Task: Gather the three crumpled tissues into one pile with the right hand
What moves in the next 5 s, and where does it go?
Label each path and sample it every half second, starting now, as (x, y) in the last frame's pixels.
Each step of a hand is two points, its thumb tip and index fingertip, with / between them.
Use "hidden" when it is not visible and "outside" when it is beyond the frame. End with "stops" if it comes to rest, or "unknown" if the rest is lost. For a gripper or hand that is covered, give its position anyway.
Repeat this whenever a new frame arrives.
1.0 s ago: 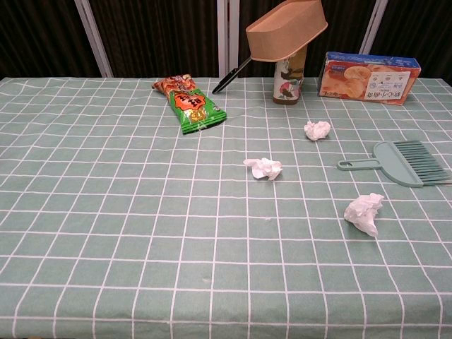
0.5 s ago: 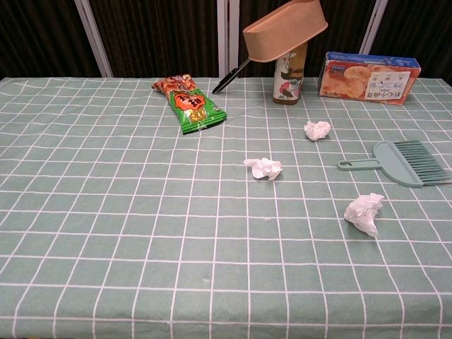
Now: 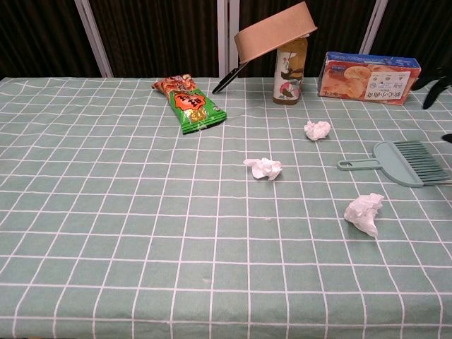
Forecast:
green hand brush: (403, 164) (403, 164) (403, 164) (403, 164) (390, 142) (358, 95) (309, 106) (293, 126) (273, 138) (310, 111) (424, 150)
small crumpled white tissue: (317, 130) (317, 130) (317, 130) (317, 130) (317, 130) (317, 130) (316, 130) (307, 142) (271, 162) (268, 163) (268, 163)
crumpled white tissue: (264, 168) (264, 168) (264, 168) (264, 168) (264, 168) (264, 168) (264, 168) (264, 168) (246, 174) stops
right robot hand: (442, 138)/(425, 108) (376, 158)/(360, 135) (363, 170)/(348, 149) (361, 172)/(350, 158) (351, 146)/(343, 133) (325, 93)/(320, 80) (279, 99)/(271, 84) (266, 109)/(259, 97) (255, 116)/(250, 107) (301, 83)/(295, 68) (418, 114)/(410, 105)

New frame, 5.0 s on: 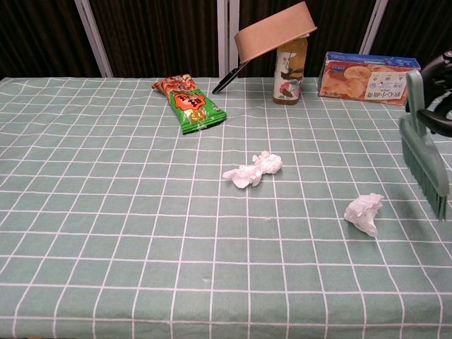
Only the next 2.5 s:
green hand brush: (424, 150) (379, 188) (320, 168) (277, 150) (339, 116) (412, 157)
large crumpled white tissue: (364, 213) (360, 215) (314, 191) (278, 177) (279, 174) (281, 174)
right robot hand: (418, 114)/(410, 105) (368, 155)/(366, 146) (302, 136)/(303, 121) (254, 120)/(256, 102) (311, 91)/(310, 75) (377, 150)/(367, 135)

